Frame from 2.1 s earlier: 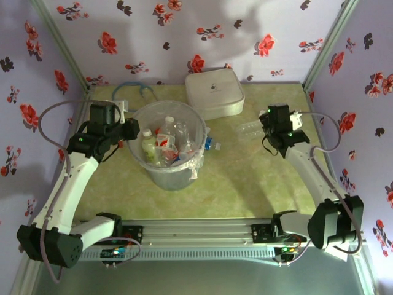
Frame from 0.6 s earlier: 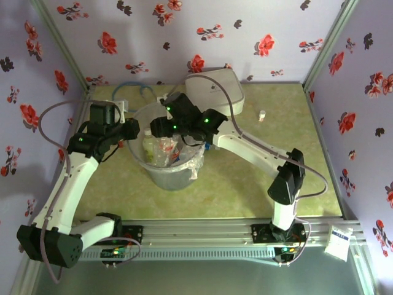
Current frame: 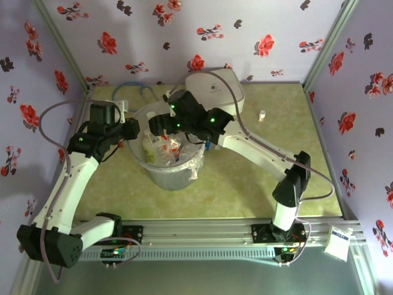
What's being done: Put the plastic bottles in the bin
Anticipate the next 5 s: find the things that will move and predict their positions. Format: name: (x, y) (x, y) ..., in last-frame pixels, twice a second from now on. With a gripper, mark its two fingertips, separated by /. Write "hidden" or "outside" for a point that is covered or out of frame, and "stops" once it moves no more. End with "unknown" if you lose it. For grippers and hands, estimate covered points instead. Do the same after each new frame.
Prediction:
clear bottle with white cap: (177, 136) (178, 138) (178, 139) (179, 140) (182, 139) (204, 142) (230, 146) (234, 145) stops
grey bin with plastic liner: (168, 144) (168, 144) (168, 144) (168, 144) (172, 143) (192, 144) (218, 146) (222, 146) stops
red-label bottle with white cap: (158, 138) (159, 139) (160, 139) (161, 138) (165, 137) (185, 137) (211, 139) (214, 138) stops
green-label bottle: (150, 147) (150, 147) (150, 147) (151, 146) (155, 145) (174, 144) (199, 144) stops
robot's left gripper: (134, 125)/(137, 124) (134, 125)/(137, 124) (134, 124)/(137, 124) (136, 123)/(138, 123) (140, 121)/(142, 121) (165, 117)/(167, 117) (193, 115)/(197, 116) (164, 106)/(186, 108) (128, 152)/(141, 135) (139, 147)/(146, 130) (145, 145)/(151, 128)
robot's right gripper: (154, 124)/(174, 119) (156, 128)/(165, 125) (154, 125)/(171, 120) (202, 101)/(224, 104) (249, 119)/(265, 133) (249, 125)/(264, 140) (270, 120)/(282, 137) (267, 117)/(278, 134) (267, 122)/(278, 138) (266, 126)/(278, 143) (266, 132)/(277, 148)

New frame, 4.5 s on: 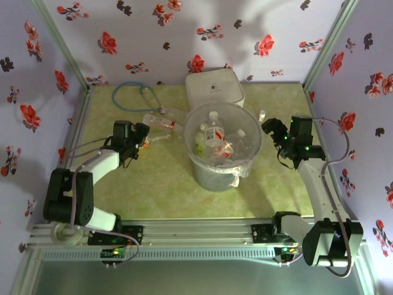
orange-label bottle with red cap: (146, 140) (147, 138) (144, 132) (135, 118) (123, 90) (182, 85) (203, 113) (211, 121) (213, 125) stops
robot's left gripper: (139, 147)/(146, 130) (145, 145)/(151, 129) (147, 140)/(151, 129) (138, 134)/(142, 124) (122, 95)/(130, 89) (179, 87)/(188, 88) (199, 113)/(209, 116) (195, 109)/(210, 117) (177, 104)/(188, 106) (177, 106)/(189, 107) (180, 111)/(190, 111)
robot's right gripper: (266, 126)/(278, 143) (266, 132)/(277, 148) (265, 133)/(277, 149) (269, 126)/(282, 143) (268, 107)/(279, 121) (265, 103)/(276, 117) (264, 100)/(276, 113) (242, 84)/(256, 92) (213, 102)/(226, 103) (205, 106)/(218, 104) (218, 111)/(236, 115)

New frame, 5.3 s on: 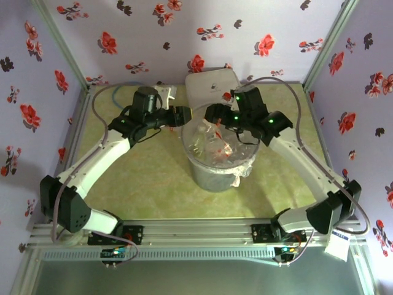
red-label bottle with white cap: (213, 142) (217, 141) (221, 140) (225, 140) (225, 140) (225, 140) (228, 142) stops
robot's left gripper: (182, 113)/(191, 112) (182, 113)/(191, 113) (180, 112)/(189, 112) (180, 112)/(189, 112) (179, 112)/(188, 111) (169, 114)/(179, 112) (155, 125)/(167, 116) (158, 137)/(169, 124) (160, 134)/(170, 121) (161, 127)/(167, 119) (157, 122)/(163, 115)
robot's right gripper: (208, 115)/(224, 121) (210, 111)/(220, 115) (217, 104)/(227, 106) (200, 121)/(209, 120) (199, 121)/(216, 120) (206, 109)/(219, 109) (211, 108)/(227, 110) (241, 108)/(259, 114) (243, 112)/(261, 119) stops

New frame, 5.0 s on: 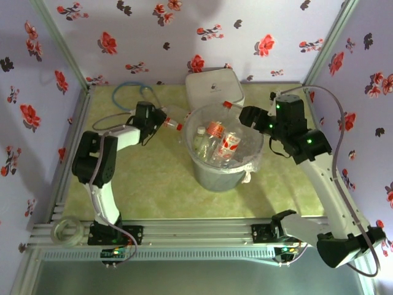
frosted bottle with red cap: (160, 119) (146, 83) (170, 87) (207, 118) (203, 136) (207, 137) (211, 138) stops
robot's left gripper: (158, 122)/(163, 115) (144, 82)/(152, 79) (185, 84)/(190, 86) (204, 115)/(212, 119) (197, 109)/(208, 115) (206, 106)/(213, 109) (203, 101)/(214, 106) (165, 91)/(180, 90) (161, 116)/(174, 106) (174, 125)/(185, 110) (180, 123)/(189, 110)
robot's right gripper: (244, 113)/(262, 119) (244, 112)/(262, 119) (243, 112)/(260, 118) (243, 112)/(260, 118) (242, 112)/(260, 118) (242, 112)/(259, 118) (244, 111)/(262, 117) (259, 107)/(277, 117) (261, 114)/(278, 125) (264, 114)/(281, 126) (269, 118)/(286, 130)

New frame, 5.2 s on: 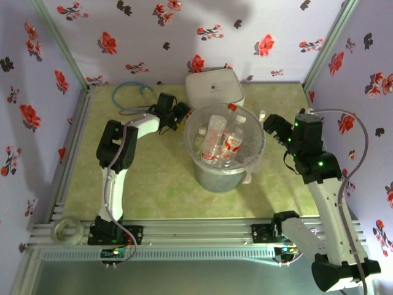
frosted bottle with red cap: (212, 139) (212, 139) (212, 139) (212, 139) (213, 139) (214, 142) (206, 148) (214, 152) (222, 157) (216, 154) (215, 154)
red-label bottle with white cap: (185, 115) (179, 112) (157, 74) (157, 68) (195, 103) (202, 121) (202, 123) (205, 126) (208, 128) (203, 125) (201, 125)
robot's left gripper: (181, 122)/(188, 111) (177, 117)/(182, 108) (152, 78)/(157, 69) (150, 64)/(158, 62) (191, 94)/(198, 98) (198, 112)/(210, 120) (196, 90)/(207, 95) (209, 92)/(215, 95) (212, 93)/(220, 97) (197, 90)/(212, 95) (173, 93)/(189, 95)
robot's right gripper: (271, 120)/(289, 133) (270, 120)/(287, 133) (268, 119)/(285, 132) (265, 118)/(282, 131) (264, 117)/(280, 130) (264, 117)/(280, 131) (263, 118)/(279, 131) (263, 117)/(278, 130) (256, 113)/(270, 126) (255, 113)/(269, 125) (250, 105)/(266, 110)

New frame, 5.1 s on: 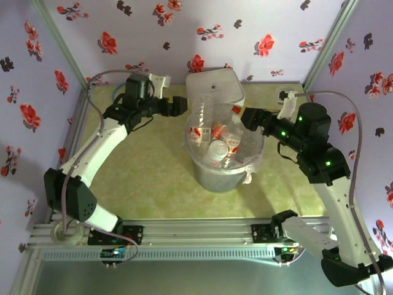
blue-label bottle: (200, 134) hidden hidden hidden hidden hidden hidden (173, 119) (149, 108) (150, 115) (153, 117)
robot's left gripper: (171, 100)/(187, 102) (172, 124)/(189, 124) (175, 138)/(191, 140) (180, 136)/(195, 137) (180, 132)/(193, 124) (192, 125)/(200, 114) (188, 124)/(193, 116) (156, 116)/(160, 107) (125, 94)/(134, 88) (128, 96)/(138, 92) (130, 94)/(140, 91)
robot's right gripper: (244, 109)/(261, 110) (256, 109)/(276, 114) (264, 111)/(282, 122) (266, 112)/(282, 124) (265, 115)/(281, 127) (265, 117)/(281, 129) (266, 117)/(282, 129) (265, 116)/(281, 128) (241, 93)/(258, 96) (163, 107)/(181, 93) (146, 126)/(163, 111)

